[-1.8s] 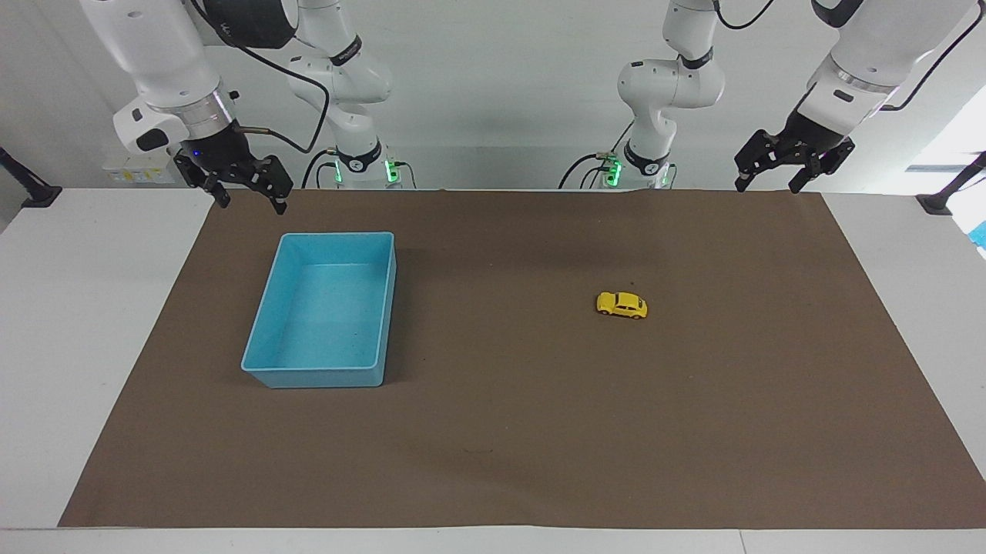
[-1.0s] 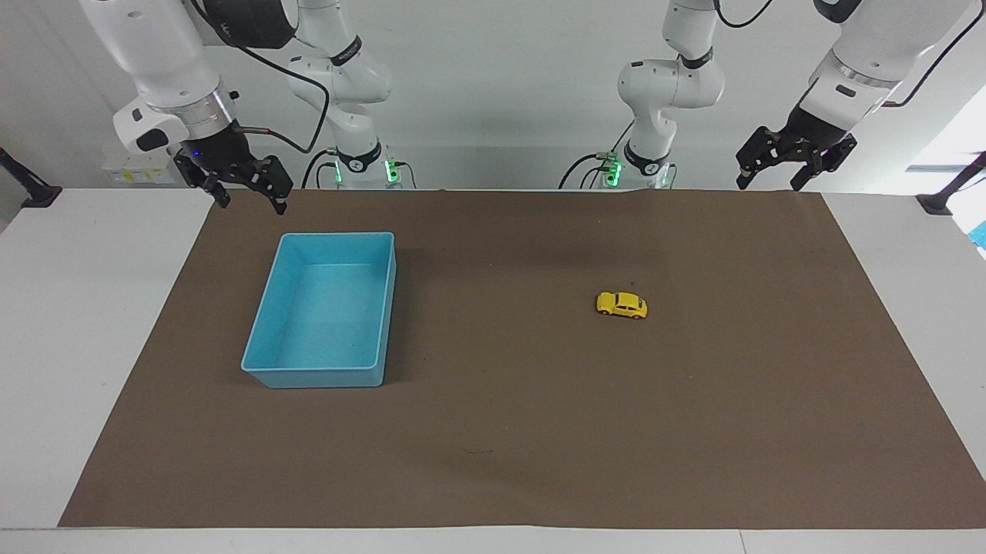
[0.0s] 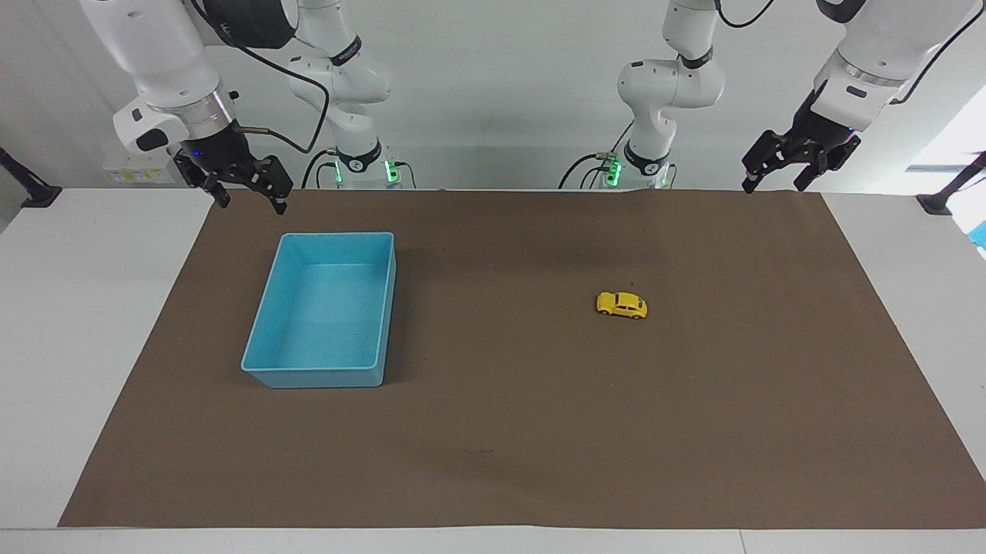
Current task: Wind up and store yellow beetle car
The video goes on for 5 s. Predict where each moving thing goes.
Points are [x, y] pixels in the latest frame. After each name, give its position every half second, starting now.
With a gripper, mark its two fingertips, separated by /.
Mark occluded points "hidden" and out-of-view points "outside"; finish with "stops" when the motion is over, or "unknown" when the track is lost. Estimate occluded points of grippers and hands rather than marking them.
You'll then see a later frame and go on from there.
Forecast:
yellow beetle toy car: [621, 305] [621, 305] [621, 305] [621, 305] [621, 305] [621, 305] [621, 305] [608, 309] [562, 302] [560, 304] [573, 306]
robot's left gripper: [750, 201]/[790, 188] [742, 250]/[758, 220] [743, 277]/[732, 240] [684, 313]/[670, 276] [644, 323]/[634, 288] [643, 324]/[631, 290] [631, 316]/[626, 299] [610, 317]/[604, 301] [562, 305]/[556, 290] [568, 312]/[562, 297] [587, 313]/[579, 297]

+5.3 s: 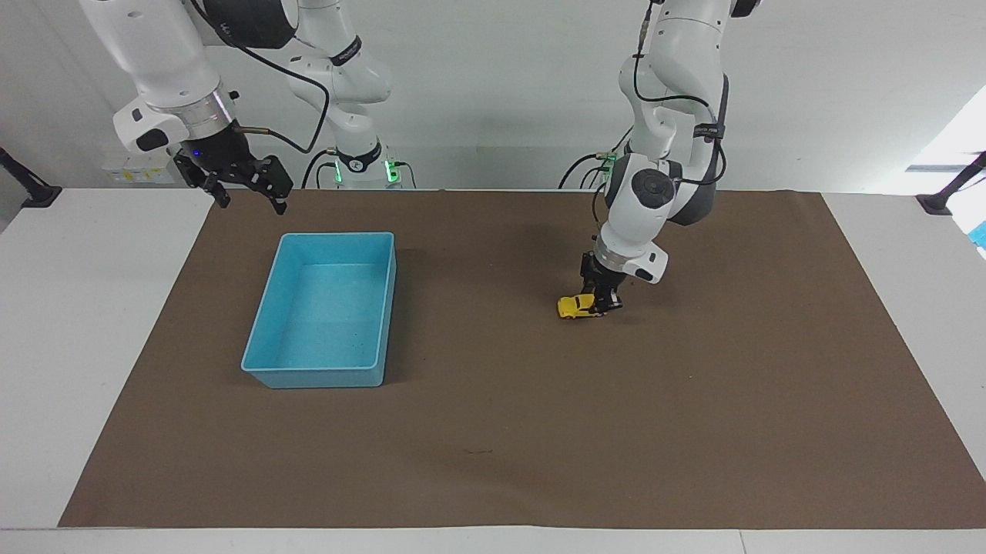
yellow beetle toy car: [582, 306] [631, 305] [614, 306] [502, 319] [423, 329] [415, 330] stops
robot's left gripper: [609, 312]/[601, 297] [646, 312]/[638, 297] [655, 322]/[636, 289] [673, 323]/[652, 287] [698, 323]/[678, 286] [709, 314]/[693, 278] [712, 288]/[713, 256] [701, 245]/[732, 226] [728, 193]/[777, 194] [745, 172]/[799, 175] [744, 178]/[798, 181]
robot's right gripper: [227, 203]/[280, 210] [227, 203]/[280, 210] [227, 203]/[280, 210] [227, 203]/[280, 210] [227, 203]/[280, 210] [230, 203]/[283, 209] [258, 210]/[313, 212] [310, 242]/[361, 251] [354, 256]/[393, 280] [383, 269]/[406, 304] [408, 297]/[414, 334]

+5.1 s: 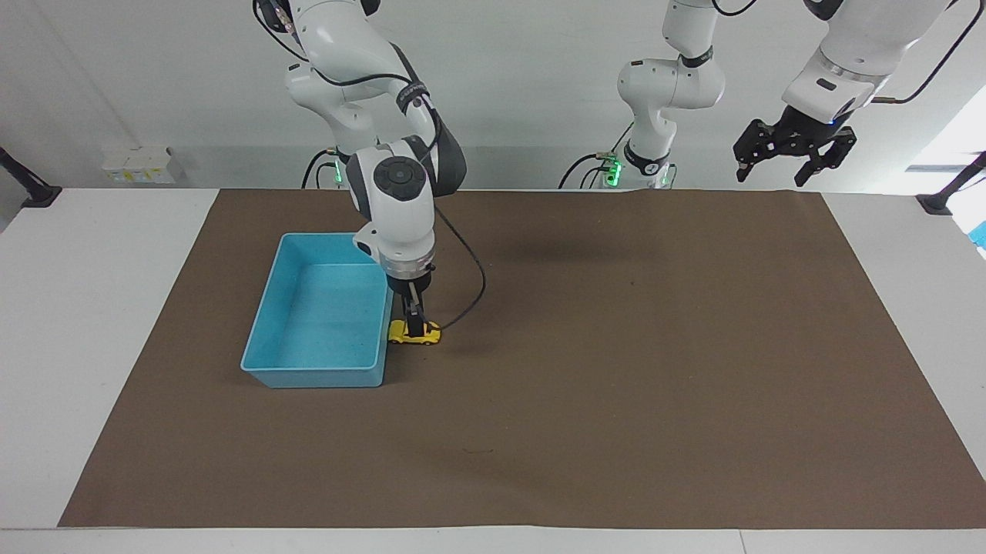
yellow beetle toy car: [413, 331] [413, 331] [420, 328] [419, 316] [388, 300] [347, 289] [322, 293] [328, 297] [335, 301] stops
robot's right gripper: [411, 303]/[413, 340] [414, 314]/[415, 348] [421, 321]/[422, 338] [412, 297]/[417, 314] [389, 276]/[403, 291] [340, 278]/[360, 286] [312, 285]/[334, 286] [319, 292]/[339, 291] [325, 299]/[347, 297] [305, 298]/[348, 294] [260, 281]/[309, 281]

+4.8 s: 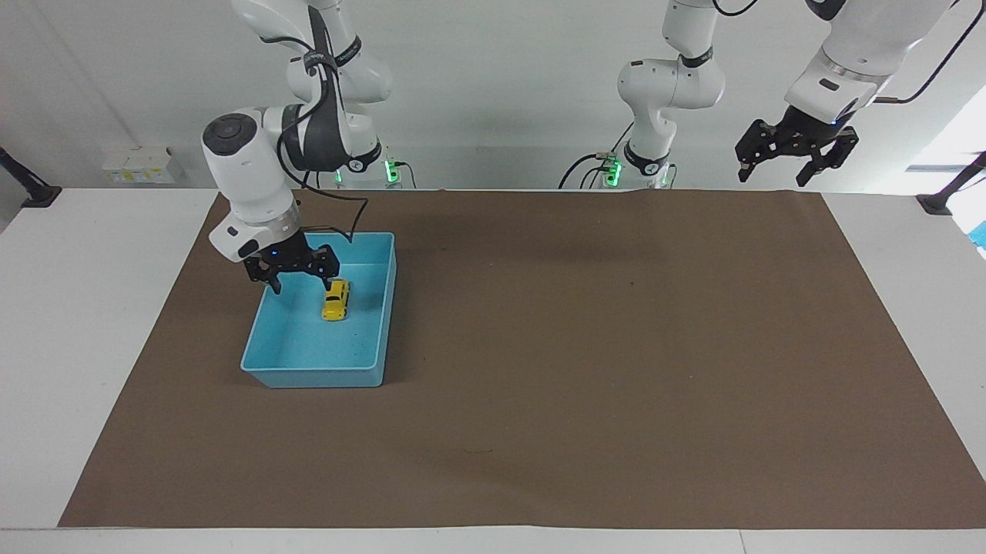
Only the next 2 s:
robot's right gripper: [281, 290]/[327, 287] [233, 251]/[284, 256] [213, 200]/[267, 206] stops

